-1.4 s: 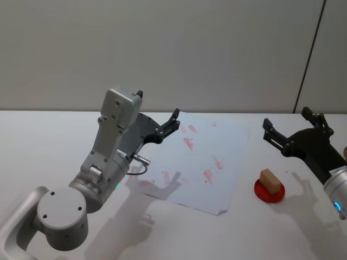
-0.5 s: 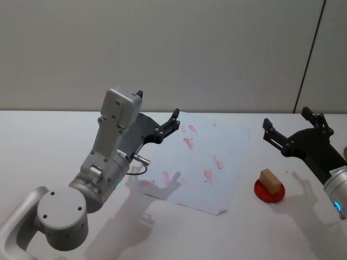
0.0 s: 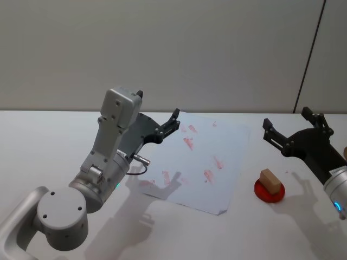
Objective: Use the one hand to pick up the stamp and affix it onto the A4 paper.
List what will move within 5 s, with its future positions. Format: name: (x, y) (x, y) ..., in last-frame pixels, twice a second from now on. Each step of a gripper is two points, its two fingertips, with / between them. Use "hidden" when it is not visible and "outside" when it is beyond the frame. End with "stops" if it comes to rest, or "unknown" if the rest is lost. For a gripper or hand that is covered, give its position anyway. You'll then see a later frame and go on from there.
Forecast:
wooden block stamp: (270, 181) (270, 181) (270, 181) (270, 181) (270, 181) (270, 181) (270, 181) (270, 181) (269, 181) (266, 174) (254, 145)
robot's right gripper: (265, 125)/(301, 113) (266, 126)/(302, 115) (277, 139)/(313, 126) (281, 168)/(316, 153) (274, 191)/(306, 175) (262, 189)/(293, 173) (254, 190)/(283, 174) (254, 188)/(277, 176) (260, 185)/(269, 180) (262, 179)/(269, 175) (250, 145)/(257, 141)

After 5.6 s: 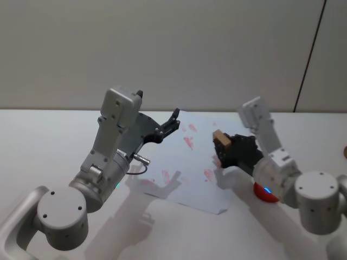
wooden block stamp: (222, 142) (210, 148) (209, 152) (212, 152) (212, 133) (220, 119) (251, 141) (271, 160) (274, 173) (269, 176) (266, 177)
robot's right gripper: (215, 144)/(221, 140) (204, 150)/(211, 146) (204, 155)/(210, 152) (207, 157)/(213, 154) (206, 137)/(212, 134) (211, 120)/(218, 118) (245, 141)/(253, 138) (265, 164)/(273, 161) (269, 177)/(277, 174) (262, 179)/(268, 176) (256, 179)/(266, 174)

